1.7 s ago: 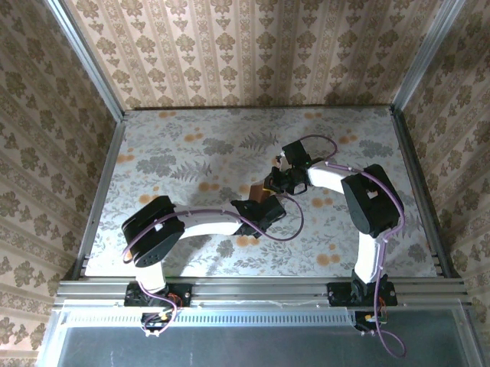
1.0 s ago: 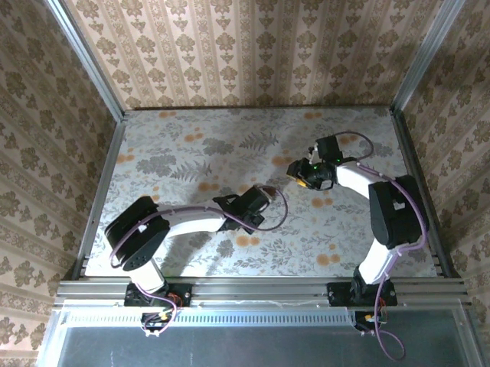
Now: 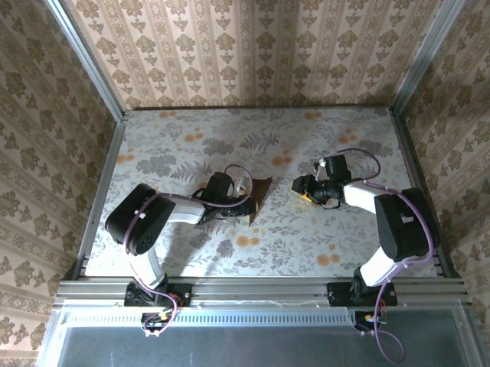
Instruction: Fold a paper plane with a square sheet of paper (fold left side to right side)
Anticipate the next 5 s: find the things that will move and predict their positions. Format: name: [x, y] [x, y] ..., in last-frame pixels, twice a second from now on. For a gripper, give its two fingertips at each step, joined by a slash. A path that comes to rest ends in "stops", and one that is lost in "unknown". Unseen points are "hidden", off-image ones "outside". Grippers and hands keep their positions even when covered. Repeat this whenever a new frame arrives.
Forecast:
robot's left gripper: [257, 207]/[257, 207] [257, 206]/[257, 206] [257, 201]/[257, 201] [257, 202]/[257, 202] [258, 202]/[258, 202] [259, 201]/[259, 201] [254, 201]/[257, 199] [250, 197]/[255, 193] [254, 195]/[258, 193] stops
robot's right gripper: [293, 188]/[302, 194] [276, 188]/[285, 193] [265, 183]/[274, 187] [264, 184]/[272, 188] stops

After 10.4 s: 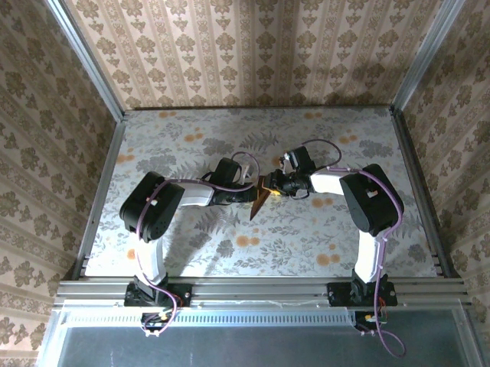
robot's left gripper: [257, 196]/[257, 196] [257, 196]/[257, 196] [257, 196]/[257, 196] [257, 196]/[257, 196] [257, 196]/[257, 196] [250, 196]/[253, 196] [254, 194]/[254, 194] [262, 201]/[262, 201] [260, 206]/[260, 206] [261, 210]/[261, 210] [261, 212]/[261, 212]
robot's right gripper: [265, 185]/[271, 188] [268, 186]/[274, 188] [266, 178]/[267, 179] [267, 186]/[268, 187] [269, 189]/[270, 190] [269, 190]/[269, 191] [269, 191]/[269, 191] [269, 191]/[269, 191] [269, 191]/[269, 191] [269, 191]/[269, 191] [268, 187]/[268, 187]

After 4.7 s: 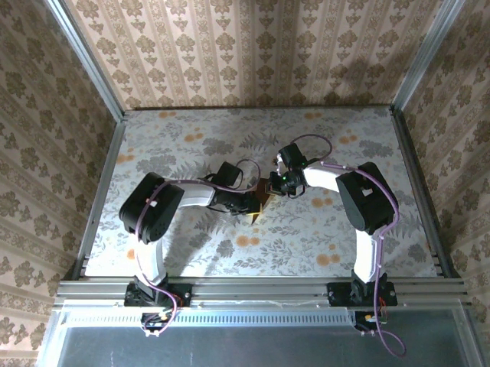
robot's right gripper: [269, 191]/[269, 191] [267, 179]/[267, 179] [259, 196]/[259, 196] [256, 201]/[256, 201] [257, 204]/[258, 205] [263, 201]/[263, 201] [270, 194]/[271, 194] [275, 191]/[275, 191] [281, 184]/[282, 184] [286, 179]/[287, 180] [260, 197]/[260, 197]

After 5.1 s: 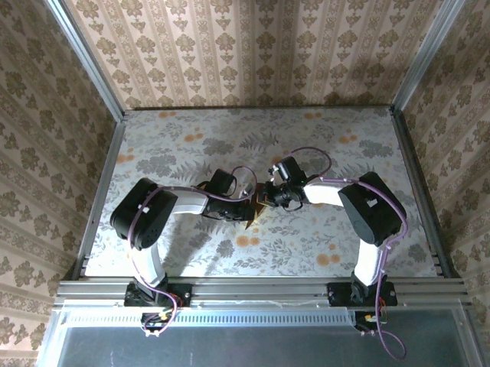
robot's left gripper: [256, 218]/[256, 218] [256, 218]/[256, 218] [257, 216]/[257, 216] [256, 221]/[256, 221] [254, 224]/[255, 224] [254, 224]/[254, 224] [253, 227]/[253, 227] [252, 228]/[252, 228] [248, 232]/[249, 232] [254, 218]/[254, 218] [252, 224]/[252, 224]

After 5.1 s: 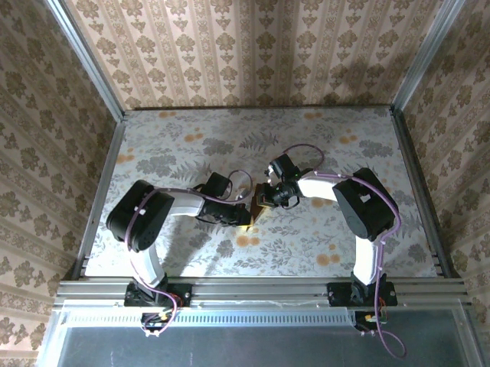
robot's left gripper: [252, 224]/[252, 224] [252, 224]/[252, 224] [255, 218]/[255, 218] [263, 210]/[263, 210] [263, 212]/[263, 212] [259, 216]/[260, 216] [251, 227]/[251, 227] [253, 221]/[253, 221] [251, 226]/[251, 226] stops
robot's right gripper: [260, 203]/[260, 203] [267, 196]/[267, 196] [268, 196]/[268, 196] [267, 197]/[268, 197] [267, 197]/[268, 197] [267, 196]/[268, 197] [267, 197]/[268, 197] [267, 197]/[267, 197] [265, 197]/[266, 197] [259, 202]/[260, 202] [259, 207]/[260, 207]

